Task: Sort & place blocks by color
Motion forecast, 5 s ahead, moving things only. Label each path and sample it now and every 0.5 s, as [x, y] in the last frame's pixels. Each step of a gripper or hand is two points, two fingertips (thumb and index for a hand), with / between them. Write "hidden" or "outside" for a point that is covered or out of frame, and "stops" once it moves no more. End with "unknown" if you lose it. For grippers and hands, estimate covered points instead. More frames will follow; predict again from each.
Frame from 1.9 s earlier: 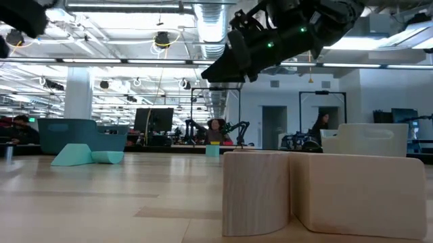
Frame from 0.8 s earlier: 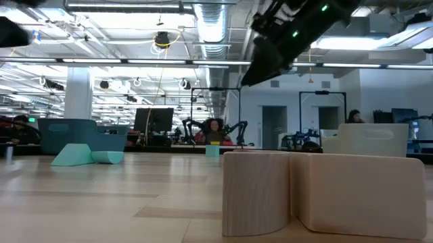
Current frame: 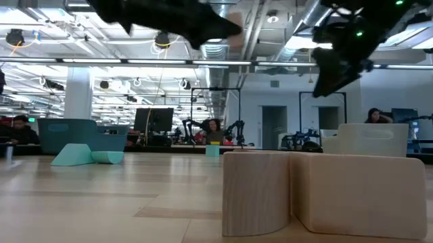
wooden rectangular block: [235, 30] [264, 39] [265, 22] [232, 69] [154, 50] [45, 48] hidden hidden hidden hidden hidden
robot's left gripper: [238, 35]/[240, 32] [268, 40]/[270, 36] [267, 27]/[269, 21] [232, 68]/[234, 67] [166, 45]/[166, 42] [20, 51]/[6, 39] outside outside [43, 88]/[23, 78] [117, 51]/[108, 39] [155, 64]/[142, 53]
robot's right gripper: [313, 96]/[323, 94] [342, 104]/[356, 100] [336, 91]/[349, 92] [334, 103]/[345, 103] [289, 49]/[292, 59] [264, 84]/[269, 94] [232, 99]/[239, 103] [218, 131]/[224, 133] [234, 118]/[238, 126] [252, 93]/[255, 109] [303, 81]/[282, 115]

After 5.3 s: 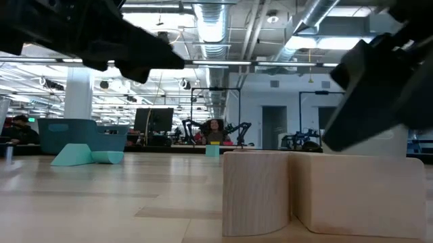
wooden triangular block: [359, 195] [359, 195] [298, 162] [242, 96] [227, 85] [219, 81] [212, 77] [118, 69] [26, 62] hidden hidden
robot's left gripper: [183, 62]/[171, 51] [186, 66]/[178, 55] [188, 67]/[181, 56] [198, 73]/[198, 53] [208, 85]/[216, 50] [211, 87]/[220, 57] [212, 81]/[214, 69] [137, 89]/[130, 83] [26, 72]/outside outside outside
robot's right gripper: [389, 116]/[324, 142] [373, 188]/[325, 178] [308, 186]/[305, 184] [252, 111]/[252, 110] [237, 99]/[237, 97] [224, 86]/[224, 85] [224, 86]/[224, 84] [223, 83]/[227, 78] [210, 92]/[214, 91] [272, 59]/[236, 73] [295, 118]/[230, 107]

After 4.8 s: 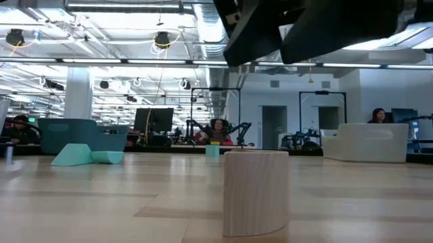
curved wooden block: [256, 193] [256, 193] [256, 184] [242, 181] [215, 175] [215, 175] [215, 175] [215, 175] [210, 168] [205, 124] [212, 107]
robot's left gripper: outside outside outside outside [130, 41]/[114, 27] [178, 65]/[170, 51] [179, 99]/[156, 87] [186, 105]/[159, 98] [186, 106]/[159, 100] [205, 111]/[202, 87] [211, 111]/[212, 93]
robot's right gripper: [291, 57]/[234, 62] [290, 123]/[223, 109] [326, 188]/[245, 166] [296, 193]/[277, 190] [238, 155]/[238, 155] [215, 137]/[215, 136] [236, 132]/[229, 133] [226, 189]/[220, 178] [223, 182]/[222, 180] [213, 140]/[213, 137] [218, 117]/[219, 112]

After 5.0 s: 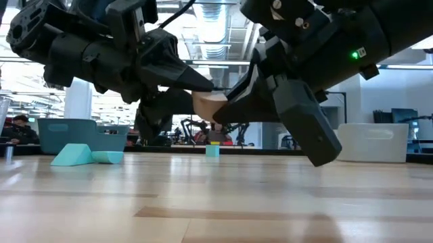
curved wooden block: [212, 107] [142, 116] hidden hidden hidden hidden hidden hidden hidden hidden hidden
robot's left gripper: [211, 111]/[212, 93] [148, 118]/[147, 112] [7, 43]/outside outside outside [51, 51]/[30, 46] [95, 51]/[89, 52] [118, 66]/[114, 66] [152, 73]/[153, 73] [157, 80]/[158, 80] [157, 80]/[159, 81]
robot's right gripper: [218, 117]/[219, 112] [200, 105]/[208, 93] [186, 119]/[199, 115] [217, 123]/[227, 122] [215, 135]/[224, 135] [221, 142]/[227, 143] [249, 158]/[249, 158] [219, 132]/[219, 132] [212, 133]/[212, 133] [217, 133]/[217, 133] [223, 125]/[222, 125]

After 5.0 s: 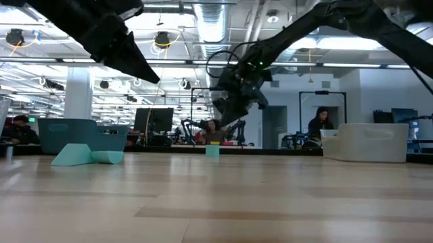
teal cube: [212, 151] [212, 151] [212, 151] [220, 150] [228, 150] [237, 151] [242, 152] [253, 152] [255, 153] [255, 153] [261, 153]
operator's hand: outside [403, 138]/[313, 140] [372, 155]/[299, 184] outside outside outside outside outside outside outside outside
robot's left gripper: [157, 80]/[159, 81] [170, 93]/[176, 94] [177, 86]/[184, 84] [182, 82]/[190, 80] [185, 81]/[192, 79] [184, 82]/[190, 80] [174, 68]/[180, 65] [170, 70]/[175, 67] [181, 62]/[186, 57] [189, 72]/[196, 69] [184, 90]/[191, 88]
robot's right gripper: [223, 125]/[222, 125] [215, 131]/[215, 131] [216, 135]/[216, 135] [217, 139]/[217, 139] [232, 143]/[232, 143] [230, 102]/[230, 102] [239, 145]/[239, 145] [261, 135]/[261, 135] [245, 103]/[245, 103] [256, 138]/[255, 137] [264, 153]/[260, 152]

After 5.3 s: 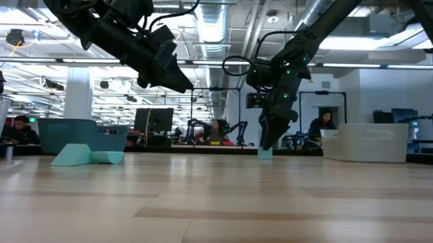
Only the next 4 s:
teal cube: [265, 153] [262, 152] [256, 142] [266, 101] [271, 83] [275, 76] [274, 60] [274, 58] [275, 63]
robot's left gripper: [185, 91]/[192, 88] [187, 92]/[193, 90] [210, 100]/[213, 106] [227, 70]/[231, 74] [236, 37]/[240, 39] [253, 38]/[256, 43] [274, 48]/[281, 59] [272, 53]/[276, 59] [276, 57]/[279, 63]
robot's right gripper: [265, 149]/[262, 148] [261, 149]/[260, 151] [259, 139]/[260, 144] [264, 91]/[264, 99] [269, 68]/[268, 77] [275, 67]/[275, 76] [274, 48]/[273, 59] [273, 49]/[273, 61] [272, 53]/[272, 64]

